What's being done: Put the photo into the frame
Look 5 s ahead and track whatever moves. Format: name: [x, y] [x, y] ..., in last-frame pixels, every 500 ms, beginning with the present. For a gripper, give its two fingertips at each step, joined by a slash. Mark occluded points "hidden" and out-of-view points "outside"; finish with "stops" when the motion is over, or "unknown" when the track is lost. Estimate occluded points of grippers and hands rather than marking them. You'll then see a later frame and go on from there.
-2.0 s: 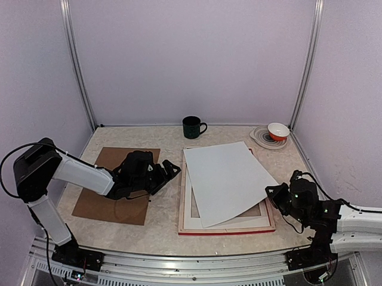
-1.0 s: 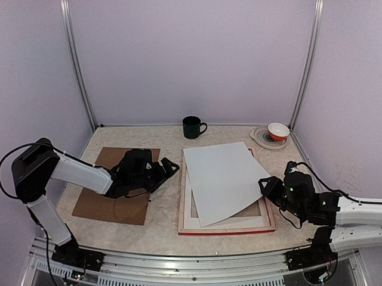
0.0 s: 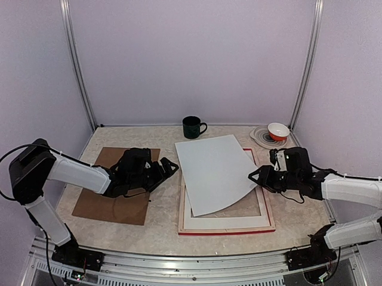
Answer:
white photo sheet: [214, 172] [214, 172] [213, 172] [213, 172] [213, 172] [213, 172] [215, 172] [214, 174] [215, 178] [216, 182] [216, 184]
robot's left gripper: [163, 179]/[178, 167] [162, 177]/[177, 164] [169, 174]/[182, 162] [178, 172]/[188, 162] [180, 171]/[186, 163] [183, 168]/[185, 164] [185, 166]/[185, 166] [183, 169]/[183, 169] [182, 172]/[182, 172] [183, 175]/[183, 175] [184, 177]/[184, 177]
robot's right gripper: [250, 176]/[257, 181] [250, 173]/[255, 176] [250, 179]/[254, 182] [250, 179]/[254, 182] [250, 179]/[254, 182] [250, 178]/[254, 181] [250, 179]/[254, 182] [248, 178]/[256, 184] [246, 178]/[256, 184] [248, 176]/[262, 183] [249, 180]/[266, 187]

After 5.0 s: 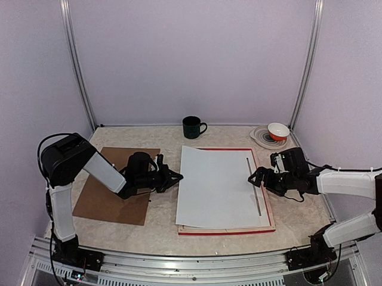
white photo sheet: [216, 184] [220, 185] [219, 185] [220, 184] [220, 184] [220, 187] [221, 187] [222, 186] stops
robot's left gripper: [183, 177]/[183, 177] [188, 176]/[188, 176] [186, 177]/[186, 177] [190, 171]/[190, 171] [191, 169]/[191, 169] [185, 185]/[185, 185] [189, 185]/[190, 183] [193, 180]/[193, 180] [200, 162]/[200, 162] [198, 177]/[198, 177] [197, 182]/[198, 180]
robot's right gripper: [249, 179]/[266, 187] [249, 182]/[266, 189] [248, 181]/[265, 188] [251, 179]/[268, 188] [259, 175]/[273, 186] [258, 175]/[272, 187] [256, 181]/[270, 193] [255, 182]/[269, 194] [254, 180]/[267, 193] stops

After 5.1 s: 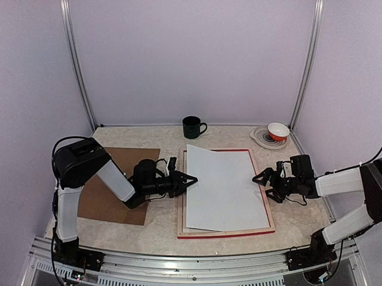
white photo sheet: [224, 186] [223, 186] [223, 186] [223, 186] [222, 186] [222, 186] [222, 187] [221, 187] [219, 186] [215, 184] [210, 181]
red wooden picture frame: [220, 187] [220, 187] [220, 187] [220, 187] [220, 187] [220, 187] [220, 187] [220, 187] [219, 186] [215, 184] [210, 181]
robot's left gripper: [197, 183]/[198, 180] [195, 180]/[196, 179] [195, 181]/[195, 181] [194, 182]/[194, 182] [196, 181]/[196, 181] [193, 185]/[197, 181] [188, 179]/[199, 171] [177, 177]/[193, 167] [174, 184]/[191, 175] [174, 182]/[191, 172] [168, 177]/[184, 167]
robot's right gripper: [253, 179]/[265, 192] [253, 179]/[265, 192] [254, 180]/[265, 193] [254, 180]/[265, 193] [254, 180]/[265, 193] [254, 179]/[265, 192] [254, 179]/[265, 192] [254, 179]/[265, 192] [252, 179]/[263, 191] [246, 177]/[257, 189] [239, 174]/[251, 186]

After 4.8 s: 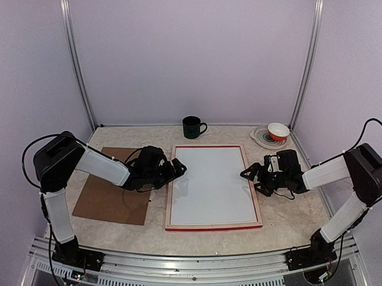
brown backing board: [121, 181] [121, 181] [121, 181] [121, 181] [121, 181] [121, 181] [122, 182] [123, 183] [123, 182] [122, 179] [124, 172]
robot's left gripper: [170, 179]/[186, 169] [161, 169]/[177, 157] [119, 151]/[135, 138] [87, 154]/[102, 139] [87, 166]/[101, 153] [88, 169]/[102, 156] [90, 171]/[104, 158] [92, 173]/[105, 159] [89, 174]/[103, 159] [88, 170]/[101, 155] [86, 164]/[99, 148]
robot's right gripper: [241, 174]/[252, 187] [241, 171]/[255, 183] [231, 145]/[249, 154] [160, 145]/[181, 149] [140, 170]/[160, 175] [138, 171]/[158, 178] [137, 171]/[156, 179] [138, 171]/[156, 179] [139, 166]/[155, 177] [141, 164]/[154, 175] [140, 152]/[153, 164]

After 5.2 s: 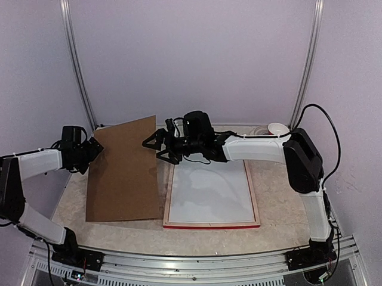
brown backing board: [124, 170] [135, 168] [158, 194] [158, 195] [158, 195] [158, 195] [155, 195] [152, 188] [142, 178] [130, 167] [130, 165]
robot's left gripper: [90, 163]/[102, 147] [107, 164]/[120, 147] [143, 173]/[157, 158] [139, 163]/[153, 147] [122, 172]/[136, 158] [119, 179]/[135, 166] [120, 184]/[137, 172] [119, 184]/[136, 172] [125, 180]/[140, 166] [123, 174]/[137, 159] [124, 170]/[136, 153]
robot's right gripper: [142, 144]/[155, 156] [153, 136]/[163, 147] [185, 174]/[196, 182] [196, 171]/[209, 182] [188, 189]/[203, 199] [184, 188]/[198, 199] [178, 184]/[192, 196] [171, 169]/[182, 182] [158, 137]/[165, 151] [137, 125]/[143, 138] [125, 118]/[132, 132]

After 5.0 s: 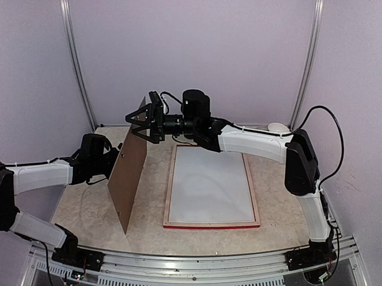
white photo sheet: [209, 181] [209, 181] [209, 181] [209, 181] [209, 181] [209, 181] [209, 181] [209, 181] [210, 181] [216, 179] [218, 178]
red wooden picture frame: [209, 181] [209, 181] [209, 181] [209, 181] [209, 181] [209, 181] [209, 181] [209, 181] [210, 181] [216, 179] [218, 178]
brown backing board: [130, 165] [119, 165] [116, 166] [112, 167] [110, 167] [108, 168] [110, 175] [126, 187] [130, 191] stops
robot's left gripper: [124, 170]/[136, 153] [115, 164]/[126, 146] [113, 160]/[123, 142] [105, 153]/[113, 134] [103, 150]/[109, 130] [95, 142]/[100, 122] [89, 132]/[94, 112] [90, 156]/[98, 136] [88, 176]/[100, 158] [91, 176]/[103, 159] [90, 182]/[105, 166]
robot's right gripper: [125, 118]/[132, 132] [115, 143]/[124, 154] [116, 148]/[124, 159] [124, 166]/[135, 176] [133, 172]/[148, 181] [134, 175]/[150, 183] [134, 176]/[150, 184] [135, 178]/[152, 185] [144, 179]/[163, 183] [153, 178]/[175, 180] [149, 183]/[170, 186]

